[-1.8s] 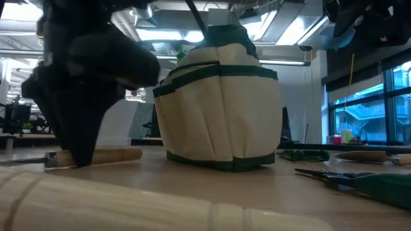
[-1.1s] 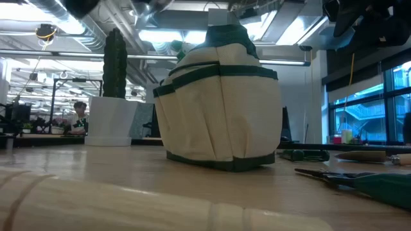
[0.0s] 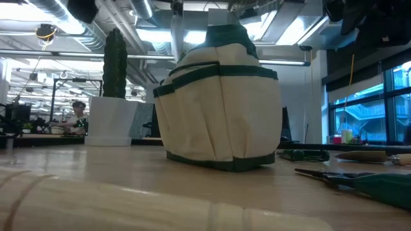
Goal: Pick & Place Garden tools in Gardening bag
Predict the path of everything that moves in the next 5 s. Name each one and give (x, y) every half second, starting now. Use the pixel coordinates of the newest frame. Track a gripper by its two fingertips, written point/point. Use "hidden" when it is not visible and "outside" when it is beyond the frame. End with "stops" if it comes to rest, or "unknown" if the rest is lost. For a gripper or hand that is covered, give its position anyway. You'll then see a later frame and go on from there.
wooden-handled garden trowel: (177, 18) (181, 24) (188, 31) (194, 37) (203, 44) (213, 60) (213, 61) (213, 61) (215, 62) stops
beige and green canvas gardening bag: (218, 106) (219, 106) (221, 106) (222, 107) (223, 108) (227, 114) stops
robot's left gripper: outside (182, 4)/outside (191, 30)/(196, 26) (196, 21)/(202, 16) (205, 36)/(210, 33) (214, 50)/(219, 48) (214, 52)/(220, 49) (215, 52)/(220, 50) (218, 55)/(223, 53) stops
robot's right gripper: (346, 35)/(356, 53) (346, 35)/(356, 53) (346, 35)/(355, 53) outside outside/(281, 7) outside/(273, 20) (234, 11)/(247, 36) outside/(240, 25) (220, 5)/(235, 30) (212, 6)/(228, 27) (223, 16)/(235, 31)

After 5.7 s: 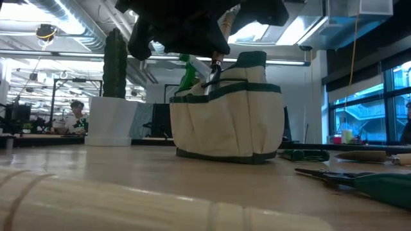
wooden-handled garden trowel: (217, 63) (219, 64) (224, 67) (236, 74) (232, 74) (235, 86) (240, 90) (251, 95) (248, 92) (238, 84) (244, 83)
green and white spray bottle: (196, 99) (196, 99) (198, 100) (204, 100) (203, 101) (203, 101) (203, 104) (212, 105) (217, 106) (211, 104) (213, 104)
robot's left gripper: (220, 53)/(225, 51) (220, 54)/(226, 51) (219, 46)/(232, 38) outside outside outside outside outside outside stops
robot's right gripper: (216, 21)/(229, 36) (221, 28)/(225, 33) (229, 34)/(233, 39) (231, 37)/(235, 41) (227, 33)/(228, 37) (231, 48)/(232, 50) (231, 52)/(233, 54) (242, 59)/(245, 60) (242, 64)/(245, 64) (231, 42)/(233, 45) (242, 49)/(244, 51)

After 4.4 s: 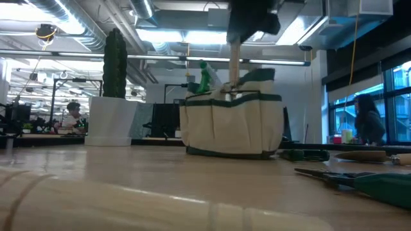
wooden-handled garden trowel: (234, 82) (245, 84) (238, 78) (234, 74) (236, 79) (242, 87) (249, 92) (258, 97) (266, 96) (263, 84) (262, 87)
beige and green canvas gardening bag: (231, 118) (235, 119) (232, 118) (230, 118) (228, 119) (228, 119) (231, 120) (231, 121) (241, 120) (247, 119) (247, 119)
green and white spray bottle: (210, 104) (213, 104) (211, 104) (210, 105) (209, 105) (210, 105) (215, 106) (223, 107) (228, 106) (230, 104) (231, 104)
robot's right gripper: (229, 44)/(232, 47) (242, 49)/(244, 51) (230, 37)/(230, 39) (231, 35)/(230, 37) (233, 40)/(231, 42) (246, 55)/(244, 56) (250, 56)/(248, 57) (254, 65)/(254, 65) (260, 65)/(260, 67) (258, 42)/(257, 45) (262, 53)/(261, 55)

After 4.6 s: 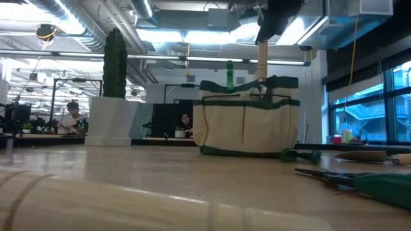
wooden-handled garden trowel: (262, 81) (262, 89) (262, 96) (262, 103) (267, 103) (271, 103) stops
robot's left gripper: outside outside outside outside outside outside outside outside outside (210, 27)/(214, 22) (205, 59)/(205, 58)
robot's right gripper: (258, 42)/(257, 45) (267, 61)/(265, 63) (260, 64)/(259, 66) (257, 73)/(256, 75) (257, 77)/(256, 79) (258, 40)/(256, 49) outside outside outside outside outside

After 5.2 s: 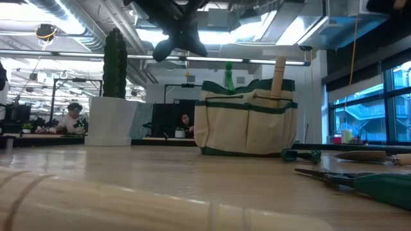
wooden-handled garden trowel: (274, 101) (274, 101) (274, 101) (274, 101) (274, 101) (284, 101) (289, 101) stops
beige and green canvas gardening bag: (246, 119) (246, 119) (246, 119) (246, 119) (246, 119) (252, 118) (254, 116) (252, 113) stops
green and white spray bottle: (230, 104) (230, 104) (230, 104) (230, 104) (230, 104) (236, 102) (242, 98) (248, 95) stops
robot's left gripper: (207, 55)/(207, 55) (205, 59)/(205, 58) (208, 84)/(208, 84) (211, 96)/(211, 96) (217, 113)/(218, 113) (223, 114)/(223, 114) (218, 116)/(218, 116) (210, 100)/(211, 99) (190, 107)/(191, 107) (192, 111)/(192, 111) (197, 117)/(197, 117)
robot's right gripper: outside outside (338, 47)/(338, 47) (329, 57)/(329, 57) (318, 85)/(318, 85) (300, 105)/(300, 105) (297, 107)/(297, 107) (296, 111)/(296, 111) (295, 104)/(295, 104) (314, 110)/(314, 110) (309, 127)/(309, 127)

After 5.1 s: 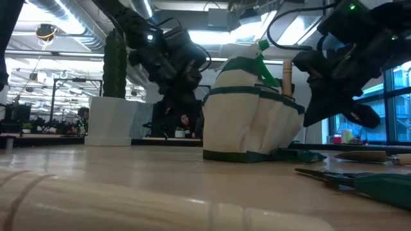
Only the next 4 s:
green and white spray bottle: (249, 94) (253, 94) (260, 94) stops
robot's left gripper: (201, 115)/(201, 115) (202, 111)/(203, 111) (201, 100)/(201, 100) (196, 86)/(196, 86) (201, 78)/(201, 78) (200, 79)/(201, 79) (200, 70)/(200, 70) (201, 62)/(201, 62) (198, 48)/(198, 47)
robot's right gripper: (302, 126)/(302, 126) (289, 120)/(289, 120) (285, 121)/(285, 121) (280, 116)/(280, 116) (281, 75)/(281, 75) (297, 41)/(297, 41) (316, 9)/(316, 9) outside outside

